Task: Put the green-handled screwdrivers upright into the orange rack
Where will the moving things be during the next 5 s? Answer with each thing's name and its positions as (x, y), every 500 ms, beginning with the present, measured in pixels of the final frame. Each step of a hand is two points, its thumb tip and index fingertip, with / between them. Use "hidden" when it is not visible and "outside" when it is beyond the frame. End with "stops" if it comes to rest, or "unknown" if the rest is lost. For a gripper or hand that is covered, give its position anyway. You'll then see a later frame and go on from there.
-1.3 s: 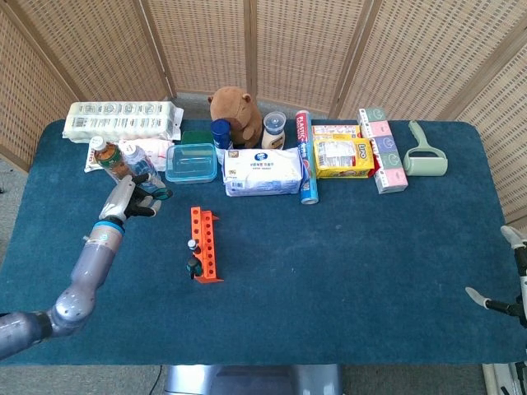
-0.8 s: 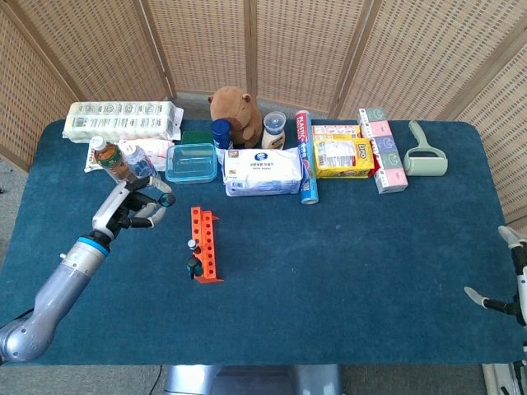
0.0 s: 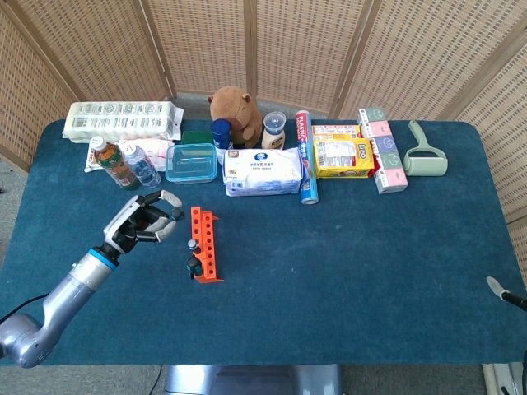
green-handled screwdriver: (177, 216) (189, 221) (187, 220) (185, 221) (187, 222) (188, 222) (189, 223) (192, 223) stops
left hand: (175, 222)/(180, 206) (185, 227)/(191, 211) (182, 226)/(188, 209) (181, 227)/(187, 210) (183, 228)/(189, 212) (185, 228)/(190, 212) (187, 228)/(191, 212) (190, 229)/(195, 213) stops

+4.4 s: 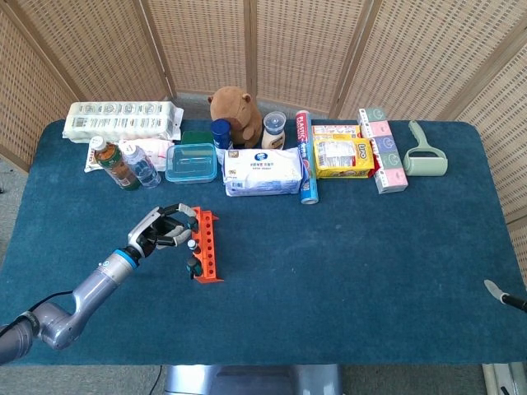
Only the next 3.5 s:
left hand: (190, 230)/(195, 215) (192, 232)/(196, 215) (193, 236)/(196, 214) (189, 236)/(192, 210) (171, 233)/(173, 199) (142, 249)/(147, 184) (77, 277)/(76, 219) (69, 279)/(68, 221)
right hand: (484, 280)/(525, 221) (484, 280)/(525, 221) (484, 281)/(525, 221) (484, 281)/(525, 221) (481, 282)/(525, 222) (475, 283)/(517, 223) (483, 282)/(525, 223) (475, 286)/(509, 226)

